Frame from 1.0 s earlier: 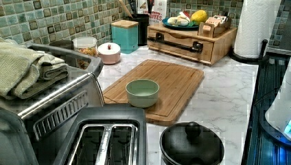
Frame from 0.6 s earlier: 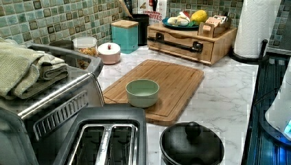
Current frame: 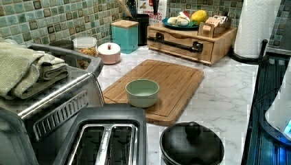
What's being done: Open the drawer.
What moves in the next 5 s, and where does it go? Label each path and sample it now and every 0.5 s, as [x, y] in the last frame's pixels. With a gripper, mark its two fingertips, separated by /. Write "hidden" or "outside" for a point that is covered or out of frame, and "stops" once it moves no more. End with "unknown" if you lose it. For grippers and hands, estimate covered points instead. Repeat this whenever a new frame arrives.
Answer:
black robot gripper: [135, 18]/[156, 15] [136, 20]/[150, 17] [150, 28]/[164, 26] [160, 36]/[174, 33] [159, 40]/[172, 34] [157, 43]/[168, 35] [159, 45]/[170, 37] [161, 50]/[174, 43] [163, 57]/[176, 49] [163, 61]/[176, 53] [157, 64]/[171, 56]

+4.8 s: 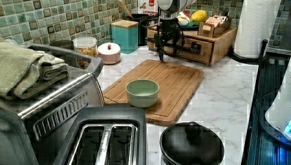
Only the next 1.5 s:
wooden drawer with black handle: [179, 45] [173, 49] [168, 53] [166, 55]
black robot gripper: [162, 62]/[175, 54] [151, 67]/[165, 58] [138, 74]/[153, 65] [133, 77]/[148, 67]

